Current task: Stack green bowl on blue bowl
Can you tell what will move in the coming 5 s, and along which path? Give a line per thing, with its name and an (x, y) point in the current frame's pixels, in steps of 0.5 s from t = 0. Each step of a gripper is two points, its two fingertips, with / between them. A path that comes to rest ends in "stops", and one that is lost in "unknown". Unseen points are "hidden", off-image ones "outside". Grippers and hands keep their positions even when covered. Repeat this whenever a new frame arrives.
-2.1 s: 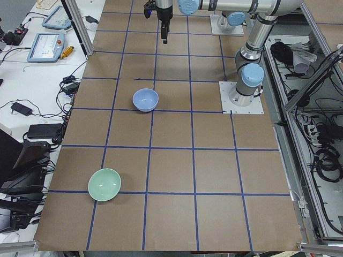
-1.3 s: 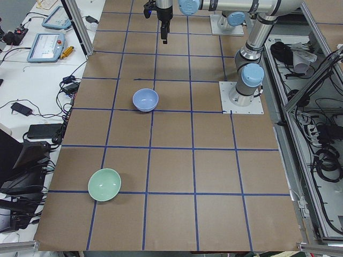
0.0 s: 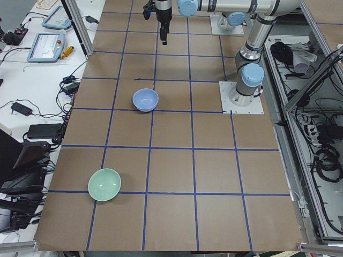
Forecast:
robot's left gripper: (165, 45)/(167, 35) (160, 53)/(165, 42) (153, 70)/(161, 59) (145, 92)/(154, 79) (136, 120)/(147, 107) (126, 136)/(141, 125) (121, 155)/(138, 145) (115, 168)/(133, 160) (111, 177)/(129, 170) (113, 182)/(130, 175) (113, 185)/(130, 178)

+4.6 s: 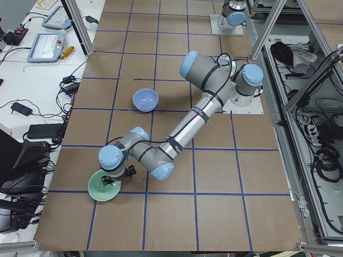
green bowl: (105, 185) (105, 185) (105, 185) (105, 187) (105, 190) (105, 191) (102, 185) (98, 177) (94, 168) (93, 141) (95, 114)
robot's left gripper: (113, 183)/(130, 176) (113, 186)/(130, 179) (112, 188)/(129, 181) (115, 189)/(127, 184) (120, 187)/(122, 187) (120, 187)/(122, 187) (120, 187)/(122, 186) (119, 186)/(120, 185) (112, 170)/(114, 169) (108, 140)/(109, 139) (111, 108)/(113, 108)

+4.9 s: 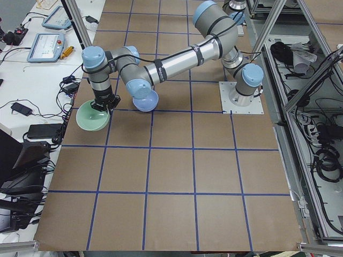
green bowl: (93, 116) (106, 106) (120, 97) (134, 87) (138, 90) (142, 95) (144, 98) stops
robot's left gripper: (110, 113)/(111, 112) (123, 90)/(123, 90) (135, 80)/(136, 79) (145, 82)/(145, 81) (150, 88)/(150, 88) (153, 90)/(154, 90) (152, 92)/(155, 89) (145, 89)/(154, 80) (145, 77)/(150, 67) (147, 64)/(151, 54) (151, 54)/(153, 43)

